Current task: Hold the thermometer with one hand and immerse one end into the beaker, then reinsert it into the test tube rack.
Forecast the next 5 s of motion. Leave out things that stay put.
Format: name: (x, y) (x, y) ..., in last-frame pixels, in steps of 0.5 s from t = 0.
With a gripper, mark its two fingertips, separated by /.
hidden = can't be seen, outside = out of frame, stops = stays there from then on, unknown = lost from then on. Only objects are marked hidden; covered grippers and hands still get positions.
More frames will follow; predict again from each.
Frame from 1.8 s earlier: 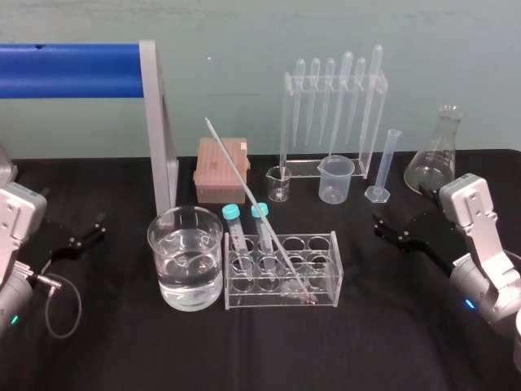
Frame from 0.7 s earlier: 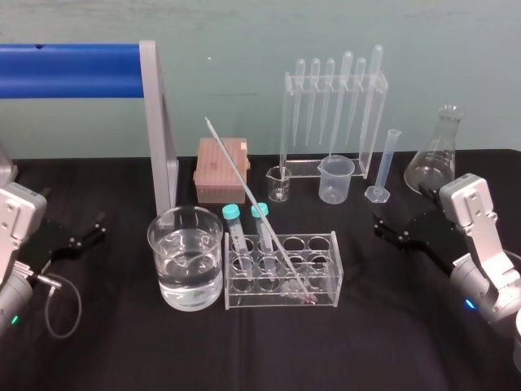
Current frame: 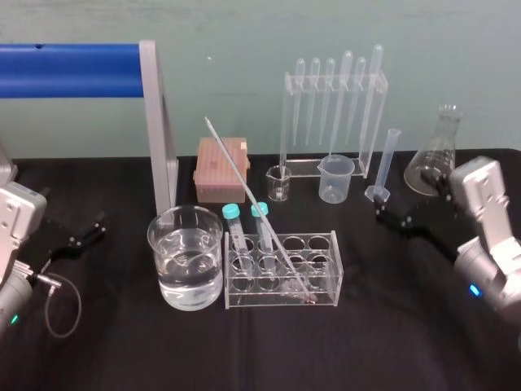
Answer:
glass thermometer: (260, 210) (260, 210) (260, 210) (260, 210) (260, 210) (260, 210) (260, 210) (260, 210) (260, 197) (266, 140) (249, 117)
robot's right gripper: (376, 195)/(420, 172) (344, 138)/(381, 120) (255, 162)/(280, 126) (215, 178)/(241, 144) (210, 184)/(238, 153) (207, 181)/(235, 150) (210, 177)/(232, 153) (219, 169)/(227, 161) (225, 163)/(227, 161) (241, 100)/(244, 98) outside

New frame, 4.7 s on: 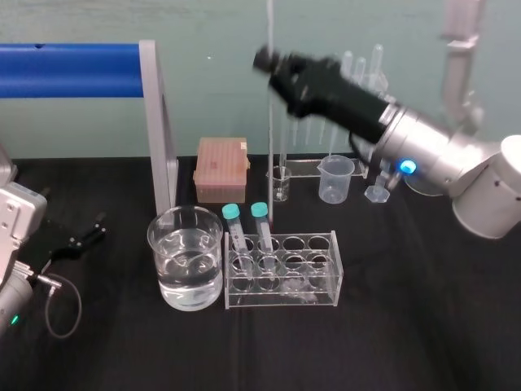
glass thermometer: (270, 107) (235, 123) (200, 140) (164, 156) (170, 180) (173, 192) stops
robot's right gripper: (257, 50)/(260, 48) outside (145, 39)/(148, 36) (141, 104)/(143, 101) (146, 138)/(148, 135) (147, 149)/(149, 146) stops

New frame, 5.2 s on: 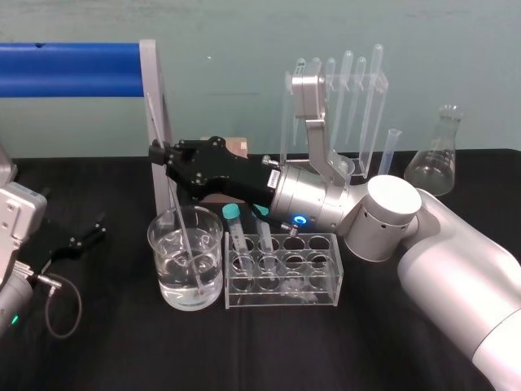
glass thermometer: (174, 194) (175, 194) (175, 195) (175, 195) (176, 197) (173, 187) (200, 110) (253, 51) (293, 119) (289, 159) (280, 186)
robot's right gripper: (149, 148)/(151, 146) (149, 149)/(151, 147) (149, 149)/(151, 147) (150, 150)/(152, 148) (150, 153)/(152, 150) (149, 151)/(151, 149) outside outside (281, 68)/(283, 66) (273, 113)/(275, 110) (259, 144)/(261, 141)

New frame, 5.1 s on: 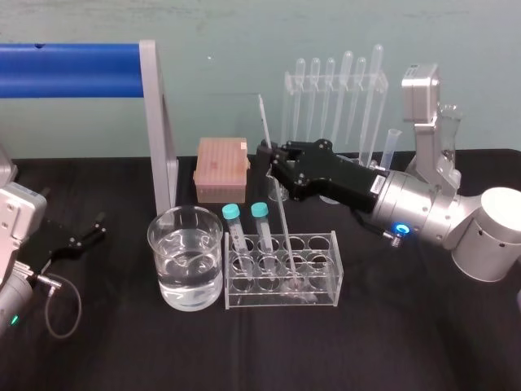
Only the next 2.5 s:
glass thermometer: (278, 191) (277, 195) (268, 202) (263, 206) stops
robot's right gripper: (257, 148)/(259, 146) (255, 152)/(257, 150) (248, 155)/(258, 143) (241, 162)/(264, 136) (317, 95)/(356, 82) (368, 180)/(410, 172)

